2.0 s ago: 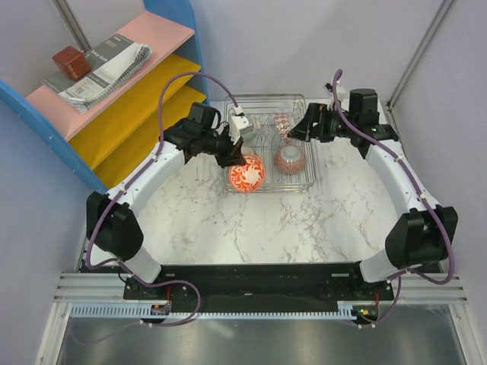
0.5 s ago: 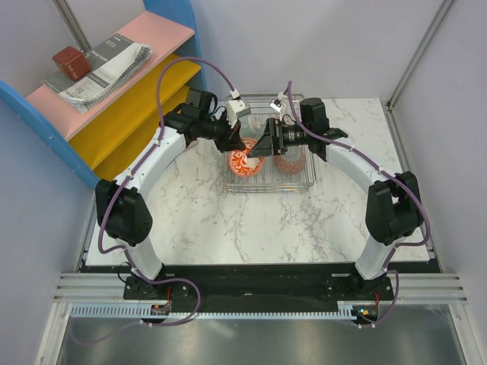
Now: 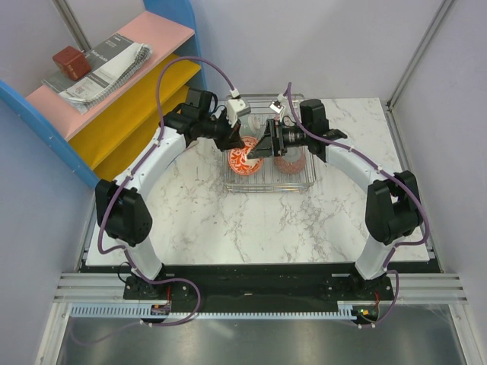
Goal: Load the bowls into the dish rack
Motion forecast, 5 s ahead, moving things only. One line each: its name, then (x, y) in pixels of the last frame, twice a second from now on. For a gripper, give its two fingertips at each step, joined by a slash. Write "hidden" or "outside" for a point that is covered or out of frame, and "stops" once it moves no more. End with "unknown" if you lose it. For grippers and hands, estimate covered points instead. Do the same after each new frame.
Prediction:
orange and white floral bowl: (245, 156) (244, 155) (243, 155) (242, 154) (241, 158) (243, 162) (254, 155) (267, 144) (278, 154) (277, 159) (272, 165)
robot's left gripper: (243, 145)/(243, 145) (242, 144)/(242, 144) (241, 143)/(241, 143) (240, 142)/(240, 142) (239, 141)/(243, 146) (236, 135)/(247, 153) (210, 131)/(224, 144) (202, 144)/(217, 158) (200, 150)/(215, 163) (198, 155)/(213, 168) (198, 157)/(213, 170)
robot's right gripper: (248, 157)/(255, 157) (247, 157)/(253, 158) (249, 152)/(252, 157) (249, 150)/(251, 154) (248, 155)/(252, 158) (248, 158)/(254, 162) (253, 154)/(263, 156) (265, 143)/(280, 138) (273, 155)/(287, 144) (269, 162)/(281, 148) (266, 170)/(276, 154)

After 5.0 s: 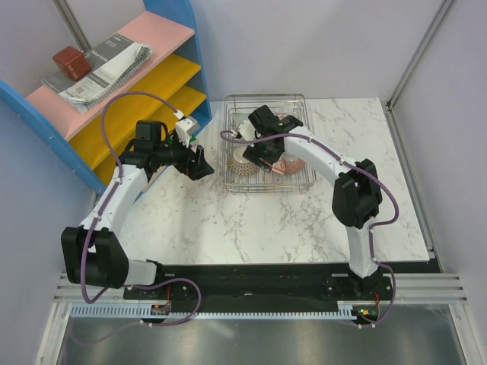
orange and white floral bowl: (272, 165) (271, 166) (270, 168) (269, 169) (270, 172) (270, 176) (269, 176) (269, 176) (269, 176) (273, 176) (274, 176)
robot's right gripper: (266, 170)/(276, 153) (264, 173)/(273, 155) (265, 174)/(272, 156) (266, 175)/(272, 156) (266, 181)/(273, 157) (266, 186)/(273, 163) (264, 187)/(271, 164) (263, 187)/(270, 165) (265, 188)/(271, 165) (273, 188)/(276, 165) (278, 188)/(278, 165)

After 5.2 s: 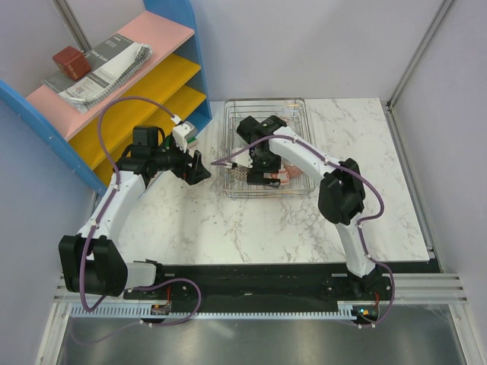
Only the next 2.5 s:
orange and white floral bowl: (275, 176) (272, 175) (268, 183) stops
robot's left gripper: (194, 160)/(210, 174) (194, 161)/(210, 174) (194, 162)/(210, 175) (194, 162)/(209, 175) (187, 156)/(203, 170) (172, 155)/(190, 167)
robot's right gripper: (276, 187)/(277, 164) (272, 182)/(273, 159) (274, 186)/(276, 162) (264, 161)/(272, 137) (314, 143)/(338, 124) (346, 168)/(371, 156)

